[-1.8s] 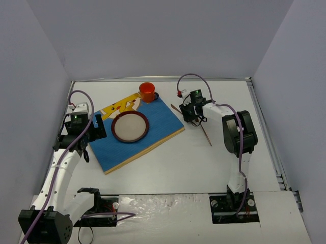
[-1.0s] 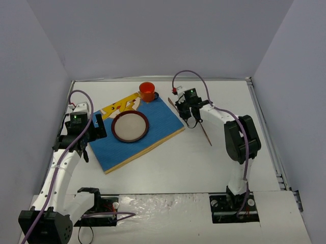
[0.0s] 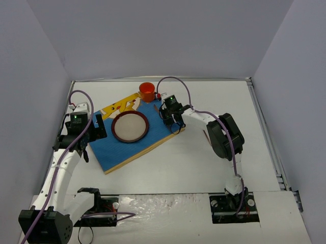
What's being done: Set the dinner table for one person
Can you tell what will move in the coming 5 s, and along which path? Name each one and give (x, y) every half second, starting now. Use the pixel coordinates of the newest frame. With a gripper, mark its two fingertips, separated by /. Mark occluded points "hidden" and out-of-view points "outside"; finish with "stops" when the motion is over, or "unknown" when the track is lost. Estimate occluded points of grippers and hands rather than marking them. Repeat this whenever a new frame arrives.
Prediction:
robot's right gripper: (164, 123)/(165, 122) (165, 122)/(165, 122) (165, 122)/(165, 122) (165, 123)/(166, 122) (175, 121)/(180, 119) (199, 126)/(205, 125) (196, 125)/(201, 124) (196, 120)/(197, 120) (200, 120)/(200, 120) (198, 122)/(199, 122) (191, 123)/(192, 123)

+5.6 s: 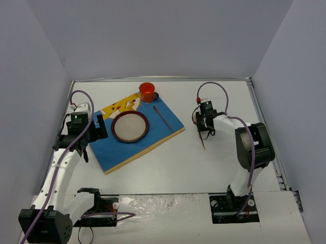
copper fork: (198, 131) (195, 131) (195, 131) (194, 132) (189, 137) (171, 144) (162, 155) stops
robot's left gripper: (86, 136)/(105, 132) (86, 136)/(105, 132) (86, 136)/(105, 132) (86, 136)/(105, 132) (86, 136)/(105, 132) (89, 136)/(107, 132) (112, 137)/(130, 135) (139, 136)/(157, 134) (154, 146)/(170, 145) (160, 155)/(168, 154) (164, 155)/(165, 155)
robot's right gripper: (200, 129)/(203, 129) (196, 129)/(199, 128) (194, 127)/(197, 127) (192, 130)/(194, 130) (188, 135)/(188, 135) (164, 143)/(164, 143) (158, 152)/(161, 151) (174, 134)/(190, 133) (204, 125)/(223, 128) (205, 128)/(224, 131) (205, 128)/(223, 131)

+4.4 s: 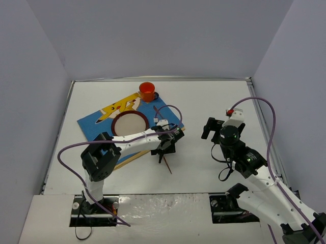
copper fork: (162, 155) (163, 155) (161, 150) (141, 141) (112, 137) (106, 141) (105, 144) stops
robot's left gripper: (159, 153)/(169, 152) (163, 156)/(166, 155) (163, 155)/(163, 155) (144, 134)/(144, 134) (108, 138)/(109, 138) (109, 146)/(109, 146) (107, 147)/(107, 147) (106, 147)/(106, 147) (101, 151)/(107, 148) (85, 135)/(99, 128) (51, 136)/(74, 126)
robot's right gripper: (205, 127)/(224, 131) (205, 128)/(223, 131) (205, 128)/(224, 131) (204, 128)/(223, 131) (204, 129)/(223, 131) (203, 130)/(222, 132) (203, 131)/(221, 132) (203, 131)/(221, 132) (202, 131)/(221, 132) (206, 128)/(225, 130) (225, 118)/(246, 123)

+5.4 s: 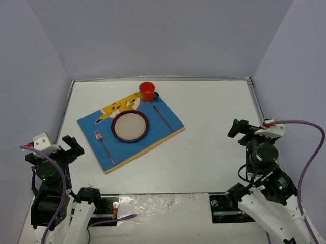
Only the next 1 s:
robot's left gripper: (53, 147)/(75, 137) (49, 151)/(70, 140) (48, 152)/(69, 140)

